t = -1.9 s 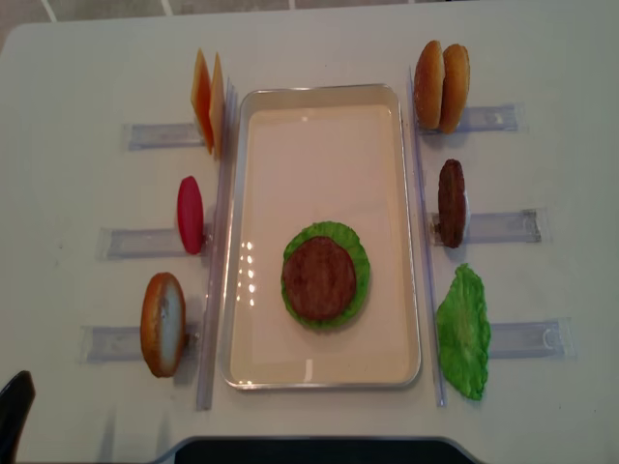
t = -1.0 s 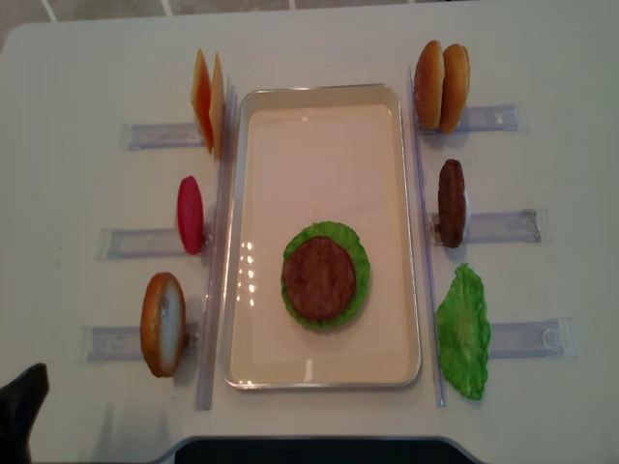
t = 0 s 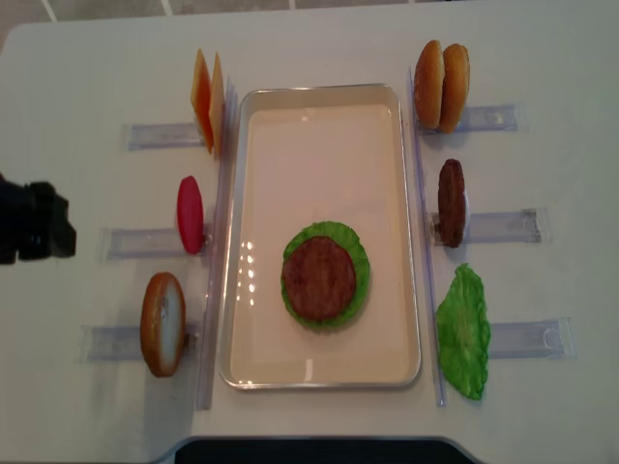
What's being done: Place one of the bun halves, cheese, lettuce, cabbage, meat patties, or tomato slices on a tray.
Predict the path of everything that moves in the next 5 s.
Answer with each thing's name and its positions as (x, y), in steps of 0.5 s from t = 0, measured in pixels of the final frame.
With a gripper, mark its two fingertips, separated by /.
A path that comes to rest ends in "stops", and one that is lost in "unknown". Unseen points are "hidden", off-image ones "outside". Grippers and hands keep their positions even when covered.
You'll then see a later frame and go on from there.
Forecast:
robot's left gripper: outside/(56, 257) (11, 175)/(68, 167) (36, 138)/(88, 130) (39, 127)/(90, 120) (83, 106)/(133, 97) (151, 112)/(202, 106) (171, 109)/(219, 101) (192, 91)/(238, 79) (199, 106)/(244, 96) (196, 115)/(239, 107) (208, 114)/(220, 112)

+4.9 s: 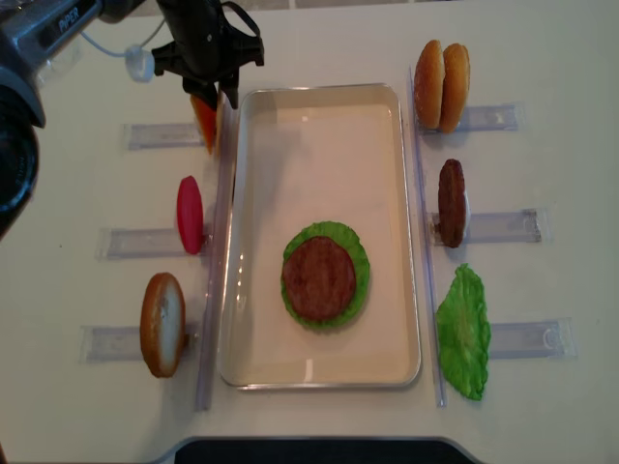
orange cheese slice: (219, 106) (220, 106) (244, 102) (287, 108) (323, 183) (324, 251) (322, 269) (319, 268) (316, 271) (314, 274) (312, 276)
robot's left gripper: (205, 115)/(226, 111) (211, 114)/(213, 114) (235, 97)/(238, 97) (289, 93)/(292, 92) (332, 173)/(335, 172) (334, 255)/(336, 255) (331, 262)/(333, 262) (325, 259)/(327, 258) (318, 258)/(321, 258) (291, 260)/(336, 261) (277, 247)/(325, 249)

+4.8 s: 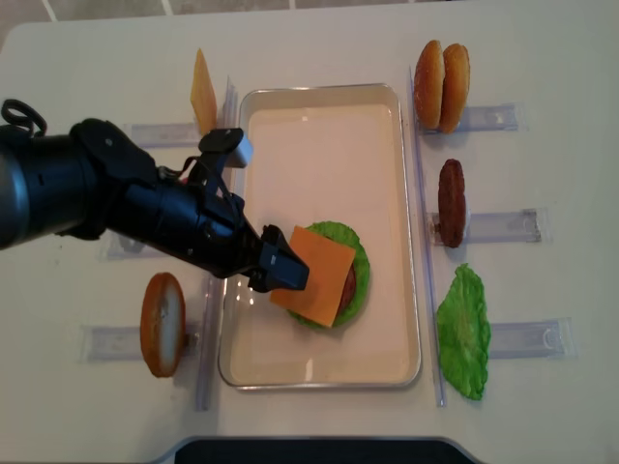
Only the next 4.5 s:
robot's left gripper: (279, 267)/(327, 270) (255, 177)/(306, 176) (101, 98)/(163, 95) outside/(44, 141) outside/(39, 182) outside/(41, 305) outside/(55, 370) outside/(24, 349) outside/(11, 351) outside/(15, 351)

